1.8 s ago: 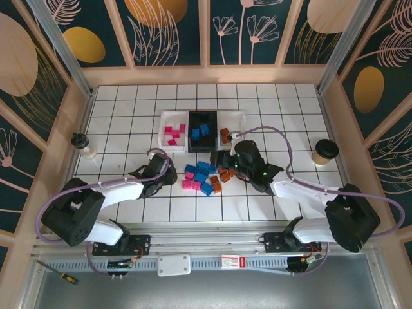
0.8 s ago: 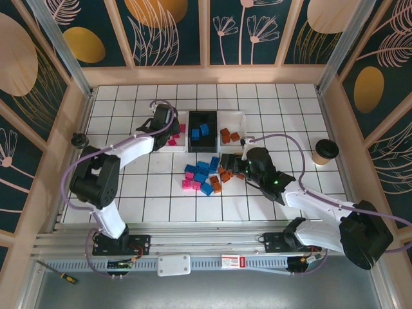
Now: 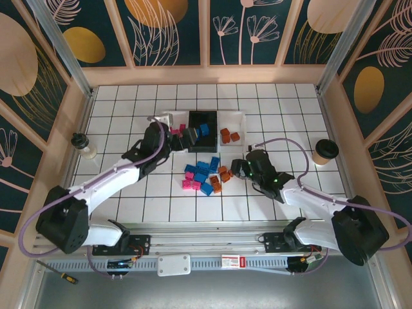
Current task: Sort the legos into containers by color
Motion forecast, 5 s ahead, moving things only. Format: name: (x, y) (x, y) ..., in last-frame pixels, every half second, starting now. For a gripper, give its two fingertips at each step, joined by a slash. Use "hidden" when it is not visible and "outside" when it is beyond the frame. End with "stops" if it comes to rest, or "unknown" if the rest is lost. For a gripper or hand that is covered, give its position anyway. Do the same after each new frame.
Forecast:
robot's left gripper: (172, 135)/(192, 131) (164, 155)/(183, 151) (162, 156)/(182, 151) (162, 156)/(181, 152) (160, 161)/(180, 156) (159, 169)/(178, 165) (160, 170)/(179, 166) stops
robot's right gripper: (235, 163)/(247, 165) (241, 170)/(251, 172) (253, 169)/(263, 173) (252, 172)/(261, 175) (241, 146)/(246, 147) (228, 125)/(236, 126) (224, 134)/(236, 135) (231, 166)/(242, 170) (230, 169)/(239, 173) (237, 170)/(244, 173) (235, 172)/(247, 176)

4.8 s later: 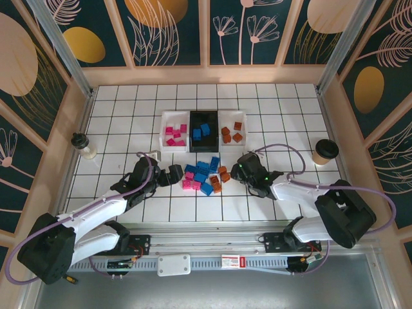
robot's left gripper: (161, 173)/(180, 169) (161, 174)/(179, 170) (161, 174)/(180, 170) (162, 171)/(180, 168) (176, 172)/(193, 174) (179, 169)/(195, 171) (167, 167)/(183, 167) (171, 165)/(188, 166) (176, 164)/(184, 164) (186, 134)/(195, 134) (198, 122)/(207, 122)
robot's right gripper: (236, 170)/(247, 175) (234, 171)/(244, 174) (237, 163)/(242, 164) (231, 131)/(239, 132) (225, 129)/(237, 129) (231, 138)/(244, 139) (232, 138)/(245, 139) (234, 140)/(246, 141) (234, 139)/(247, 140) (239, 147)/(251, 149) (236, 158)/(248, 159)

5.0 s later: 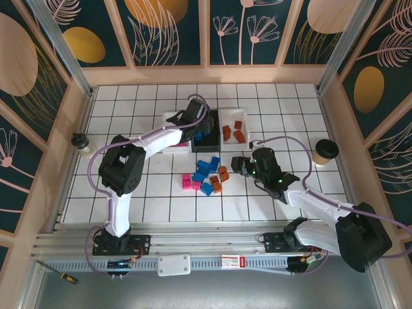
orange lego brick: (224, 176) hidden hidden hidden hidden hidden (230, 140) stops
robot's left gripper: (198, 122)/(207, 122) (194, 118)/(213, 118) (181, 144)/(201, 143) (166, 159)/(186, 156) (163, 165)/(183, 162) (165, 168)/(184, 166) (174, 179)/(190, 180) (178, 174)/(193, 176) (178, 173)/(189, 174) (174, 176)/(185, 177) (170, 157)/(177, 157)
robot's right gripper: (234, 159)/(246, 160) (224, 171)/(236, 170) (220, 178)/(231, 177) (221, 176)/(227, 175) (233, 159)/(239, 158) (227, 127)/(236, 128) (227, 129)/(239, 130) (229, 134)/(241, 134) (231, 134)/(243, 134) (231, 134)/(244, 135) (233, 140)/(245, 141)

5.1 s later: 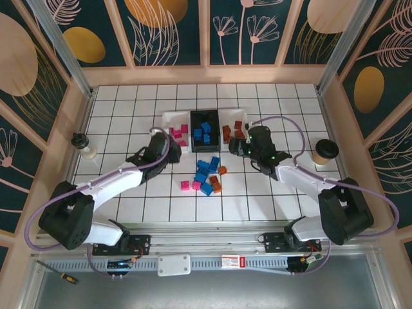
blue lego brick: (207, 189) (207, 189) (207, 189) (207, 189) hidden hidden hidden hidden hidden (204, 122) (204, 122)
robot's left gripper: (170, 149)/(176, 149) (175, 123)/(181, 122) (172, 121)/(189, 116) (163, 144)/(182, 140) (155, 150)/(175, 146) (154, 152)/(174, 147) (152, 156)/(172, 151) (157, 165)/(175, 162) (166, 173)/(182, 172) (175, 186)/(188, 186) (177, 183)/(187, 184)
robot's right gripper: (232, 142)/(245, 143) (226, 159)/(238, 158) (218, 169)/(230, 167) (206, 187)/(217, 182) (198, 193)/(206, 187) (197, 194)/(204, 188) (198, 175)/(204, 171) (200, 122)/(207, 121) (201, 123)/(213, 121) (211, 142)/(223, 140) (211, 145)/(223, 143)

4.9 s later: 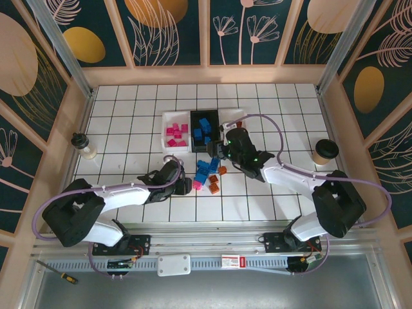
orange lego brick: (214, 189) (214, 189) (214, 189) (214, 189) (214, 189) hidden hidden hidden hidden (232, 131) hidden
robot's left gripper: (177, 183)/(189, 184) (177, 182)/(189, 183) (178, 177)/(185, 177) (172, 132)/(178, 131) (171, 122)/(185, 120) (167, 125)/(187, 120) (160, 155)/(178, 149) (158, 162)/(176, 156) (158, 166)/(176, 160) stops
robot's right gripper: (210, 144)/(222, 142) (211, 150)/(223, 148) (213, 150)/(225, 147) (216, 152)/(228, 150) (213, 164)/(225, 161) (208, 187)/(220, 183) (210, 190)/(221, 186) (213, 189)/(218, 187) (231, 135)/(237, 134) (230, 122)/(241, 123) (215, 139)/(228, 137)

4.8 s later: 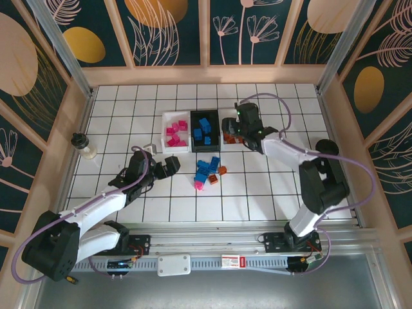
orange lego brick: (213, 179) (213, 179) hidden hidden hidden hidden hidden (231, 129) stops
robot's left gripper: (158, 167)/(176, 161) (158, 167)/(176, 161) (158, 167)/(176, 161) (158, 167)/(176, 162) (159, 169)/(177, 163) (160, 169)/(177, 163) (160, 169)/(177, 163) (167, 172)/(185, 170) (188, 181)/(205, 185) (196, 184)/(204, 187) (193, 177)/(200, 179)
robot's right gripper: (226, 123)/(239, 123) (210, 171)/(223, 168) (209, 183)/(221, 179) (211, 179)/(216, 177) (230, 134)/(236, 134) (227, 122)/(237, 123) (217, 135)/(230, 134) (217, 169)/(230, 166) (220, 168)/(233, 165) (222, 167)/(236, 165) (224, 164)/(237, 162)

